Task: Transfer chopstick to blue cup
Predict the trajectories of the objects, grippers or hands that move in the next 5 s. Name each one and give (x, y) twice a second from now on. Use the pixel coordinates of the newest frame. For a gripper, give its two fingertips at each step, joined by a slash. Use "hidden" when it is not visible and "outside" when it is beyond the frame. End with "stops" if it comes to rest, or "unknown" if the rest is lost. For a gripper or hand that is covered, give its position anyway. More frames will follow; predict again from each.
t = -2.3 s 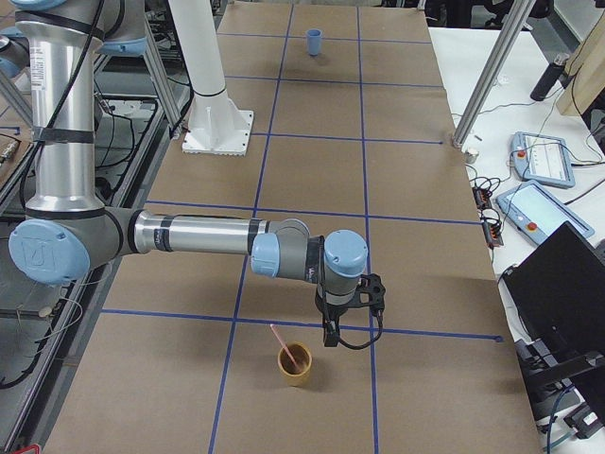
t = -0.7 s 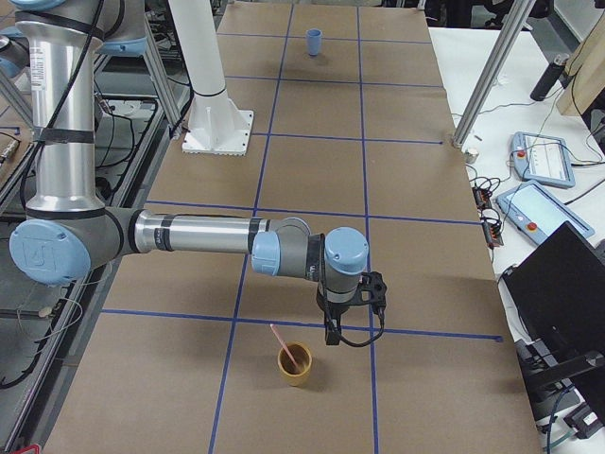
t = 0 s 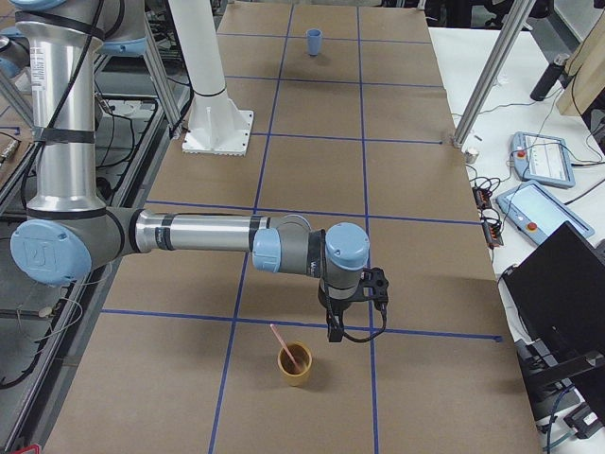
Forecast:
blue cup: (314, 42) (314, 42) (314, 42) (314, 42) (314, 42) (314, 41) (315, 41) (316, 40) (327, 62) (340, 86) (352, 109)
robot's left gripper: outside outside/(333, 5) (320, 13)/(320, 20) (316, 21)/(315, 28) (316, 26)/(315, 33) (314, 30)/(312, 37) (314, 35)/(314, 38) (317, 34)/(317, 34) (339, 35)/(339, 35) (344, 67)/(344, 68) (352, 104)/(352, 104)
robot's right gripper: (330, 301)/(332, 336) (330, 297)/(334, 331) (329, 297)/(333, 331) (329, 297)/(332, 331) (329, 298)/(331, 332) (328, 298)/(331, 332) (328, 298)/(331, 332) (329, 298)/(332, 332) (332, 291)/(336, 325) (332, 285)/(338, 319) (327, 288)/(331, 322)

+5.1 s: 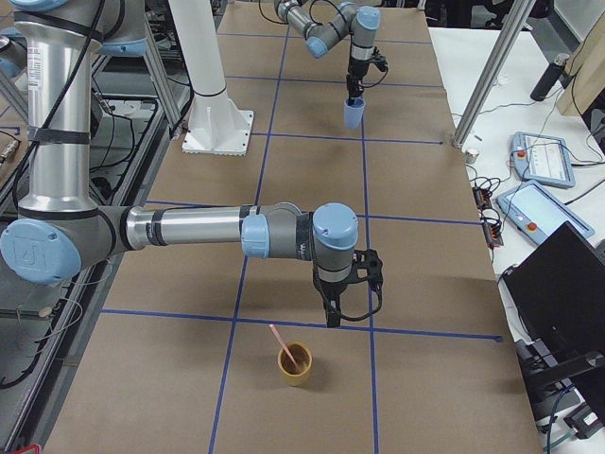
blue cup: (354, 113) (350, 118) (346, 124) (343, 129) stops
robot's left gripper: (353, 107)/(353, 108) (350, 117)/(350, 117) (344, 121)/(345, 122) (344, 118)/(345, 121) (349, 103)/(352, 109) (352, 80)/(358, 90) (353, 77)/(358, 87) stops
robot's right gripper: (327, 288)/(331, 322) (328, 287)/(332, 321) (328, 286)/(332, 320) (328, 283)/(332, 316) (327, 285)/(330, 319) (322, 292)/(323, 327) (307, 305)/(296, 340) (295, 314)/(274, 344) (292, 319)/(269, 347) (286, 327)/(278, 337) (285, 331)/(283, 334)

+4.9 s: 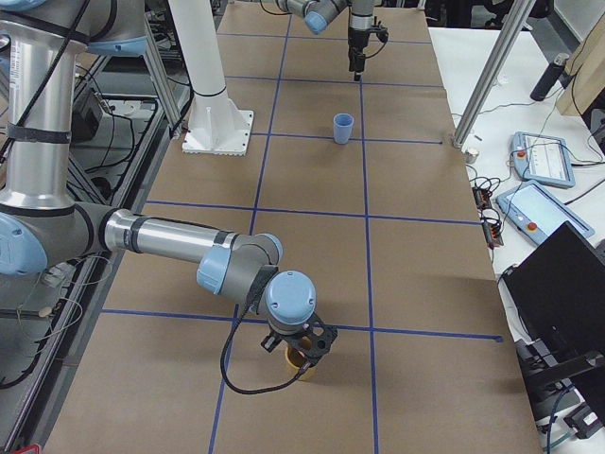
pink chopstick: (296, 351) (306, 323) (316, 296) (336, 251) (369, 187) (369, 148) (360, 116) (350, 93) (341, 98) (337, 107) (335, 115)
robot's left gripper: (353, 75)/(358, 84) (353, 74)/(358, 83) (353, 74)/(358, 83) (355, 69)/(359, 78) (370, 46)/(371, 55) (374, 20)/(374, 29) (372, 9)/(370, 18) stops
robot's right gripper: (285, 331)/(283, 333) (284, 328)/(282, 331) (293, 286)/(290, 288) (321, 227)/(319, 230) (356, 161)/(355, 163) (364, 114)/(363, 116) (354, 89)/(353, 91) (337, 76)/(336, 78) (328, 82)/(327, 84) (324, 92)/(323, 94) (324, 101)/(324, 102)

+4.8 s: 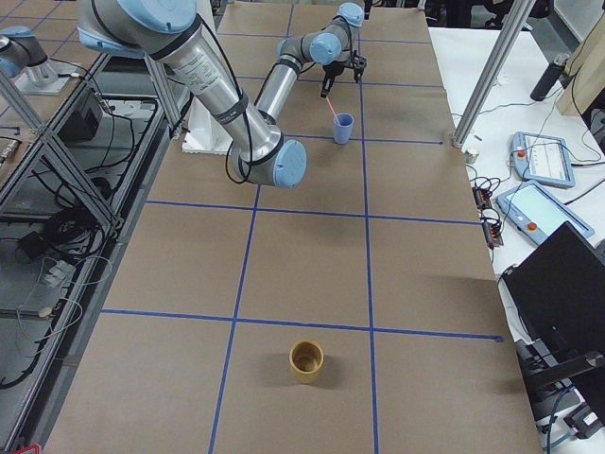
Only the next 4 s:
robot's left gripper: (368, 10)/(366, 20) (368, 11)/(366, 20) (369, 8)/(367, 18) (369, 9)/(366, 18) (360, 10)/(358, 20) (355, 6)/(353, 15) outside outside outside
robot's right gripper: (323, 97)/(323, 99) (327, 103)/(327, 105) (338, 92)/(338, 106) (357, 112)/(361, 130) (368, 182)/(378, 203) (358, 249)/(367, 277) (352, 290)/(357, 322) (351, 301)/(354, 335) (347, 302)/(347, 337)

